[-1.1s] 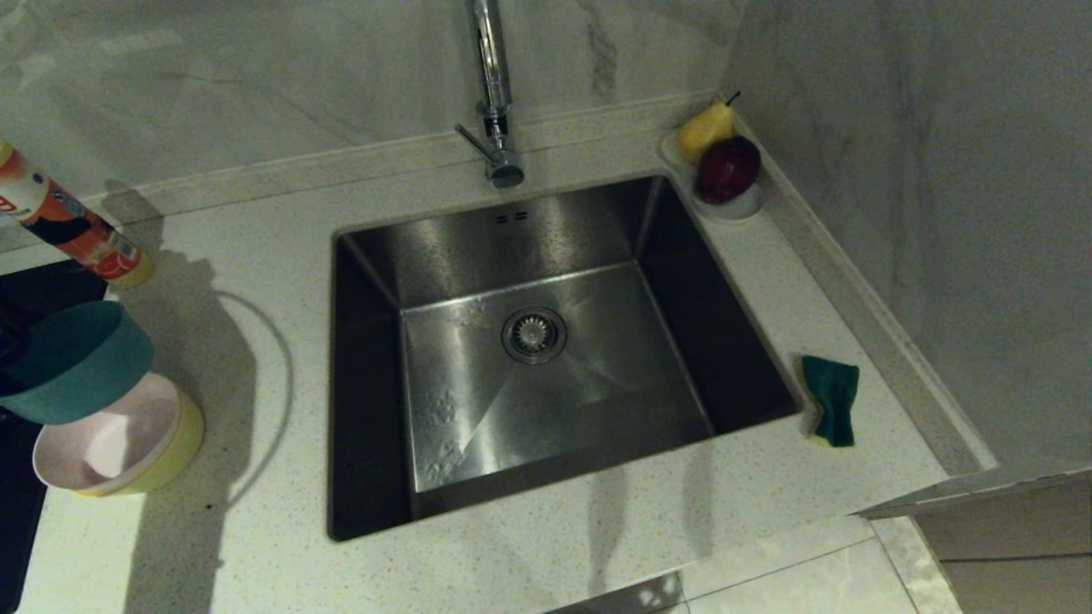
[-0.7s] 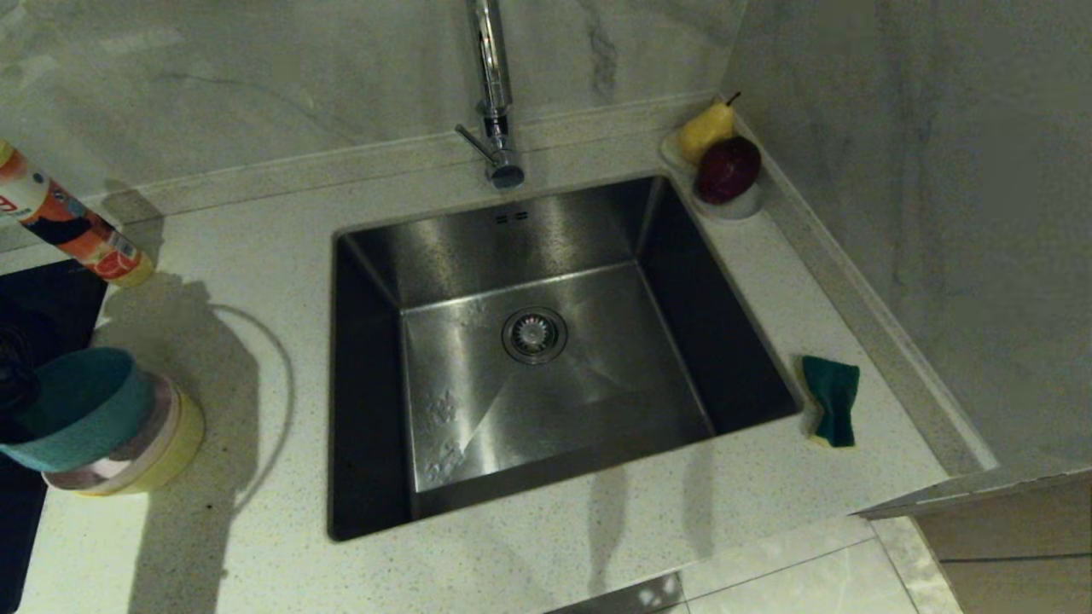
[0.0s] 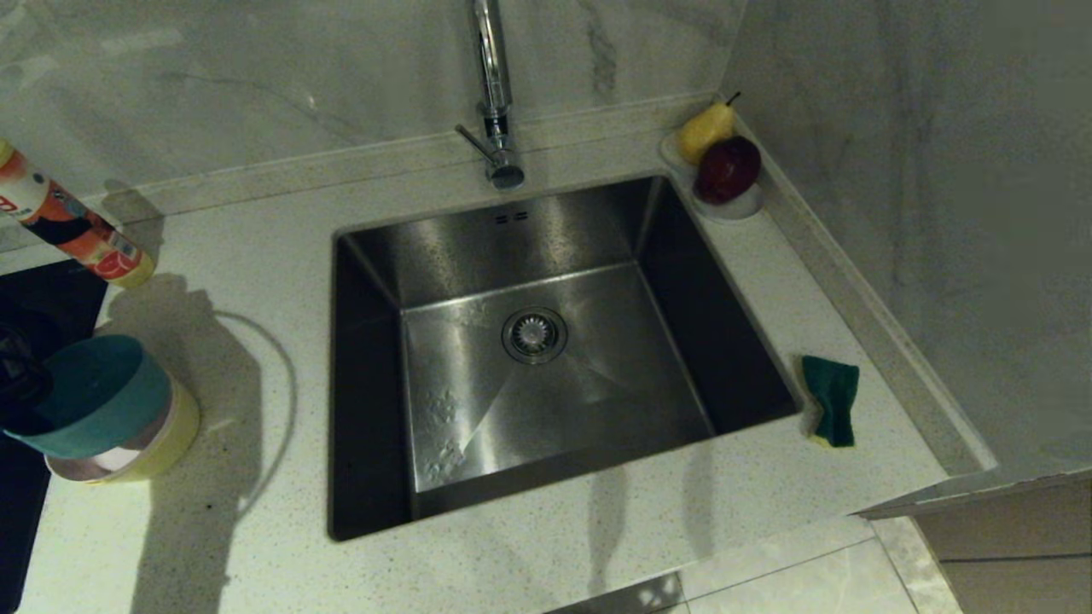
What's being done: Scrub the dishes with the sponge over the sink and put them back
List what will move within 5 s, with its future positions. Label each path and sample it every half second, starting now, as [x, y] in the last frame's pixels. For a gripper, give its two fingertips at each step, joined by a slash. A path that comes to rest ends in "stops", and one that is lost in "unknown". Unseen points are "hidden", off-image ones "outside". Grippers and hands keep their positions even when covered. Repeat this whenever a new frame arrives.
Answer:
teal bowl: [87, 396] [95, 381] [106, 394] [96, 390] [84, 403] [106, 416] stops
robot's left gripper: [36, 437]/[40, 435] [49, 419]/[52, 417] [64, 429]/[67, 427] [53, 423]/[56, 420] [40, 439]/[43, 437] [33, 456]/[62, 437] outside/[50, 348] [9, 226]/[11, 225] [130, 185]/[131, 185] [157, 186]/[159, 186] outside

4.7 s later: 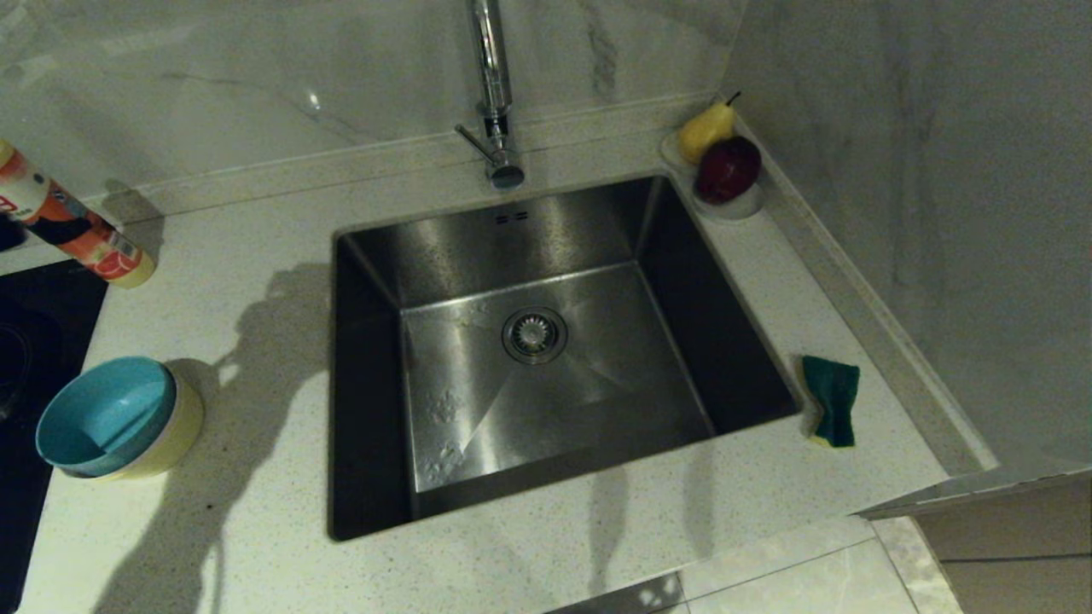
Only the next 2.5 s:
robot's left gripper: [7, 226]/[9, 226] outside outside outside outside outside

